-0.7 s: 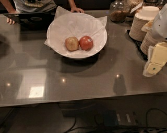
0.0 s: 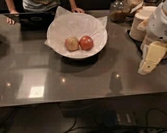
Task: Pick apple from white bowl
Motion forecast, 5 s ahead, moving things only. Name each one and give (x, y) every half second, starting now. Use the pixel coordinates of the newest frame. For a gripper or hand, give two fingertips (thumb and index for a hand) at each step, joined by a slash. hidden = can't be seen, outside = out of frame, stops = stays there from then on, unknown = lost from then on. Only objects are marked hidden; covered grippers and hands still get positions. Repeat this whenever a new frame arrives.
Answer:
robot gripper: (141, 73)/(138, 28) (130, 67)/(125, 24) (119, 61)/(112, 20) (113, 58)/(106, 19) (106, 55)/(99, 17) (99, 51)/(92, 15) (94, 50)/(87, 15) (91, 49)/(84, 15) (86, 46)/(79, 18) (81, 45)/(76, 22) (79, 47)/(74, 25)
human hand on the left: (18, 21)/(14, 24) (16, 22)/(11, 24) (14, 23)/(9, 24) (12, 23)/(7, 24) (11, 23)/(5, 24) (10, 23)/(5, 24) (10, 23)/(4, 24) (10, 23)/(4, 24) (10, 23)/(5, 24) (10, 23)/(5, 24) (14, 22)/(9, 23)
human hand on the right: (73, 12)/(79, 12) (73, 12)/(79, 13) (73, 12)/(80, 13) (73, 12)/(80, 13) (74, 12)/(80, 13) (74, 12)/(79, 12) (75, 12)/(80, 12) (75, 12)/(80, 12) (76, 12)/(81, 12) (77, 11)/(81, 11) (53, 10)/(55, 11)

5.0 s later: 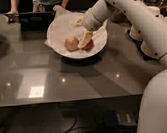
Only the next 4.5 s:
yellow-red apple: (72, 44) (72, 44) (72, 44) (72, 44) (72, 44) (72, 44) (72, 43) (73, 41) (77, 36) (82, 33)
robot gripper: (79, 47)/(74, 25) (77, 49)/(71, 28) (75, 50)/(69, 31) (74, 51)/(68, 33) (73, 50)/(68, 36) (72, 50)/(68, 36) (73, 50)/(69, 36) (74, 48)/(70, 33) (78, 44)/(74, 28) (84, 41)/(79, 24)
human hand on the left: (14, 22)/(9, 23) (12, 22)/(8, 23) (12, 22)/(7, 23) (12, 22)/(7, 23) (12, 22)/(7, 23) (36, 12)/(34, 15) (44, 9)/(43, 12) (41, 10)/(38, 13) (29, 12)/(24, 17) (22, 14)/(14, 20)
human hand on the right: (53, 10)/(55, 11) (52, 11)/(55, 11) (52, 11)/(54, 12) (51, 11)/(54, 12) (50, 11)/(53, 12) (50, 11)/(53, 12) (50, 11)/(53, 12) (51, 11)/(53, 12) (53, 10)/(55, 12) (55, 10)/(56, 13)

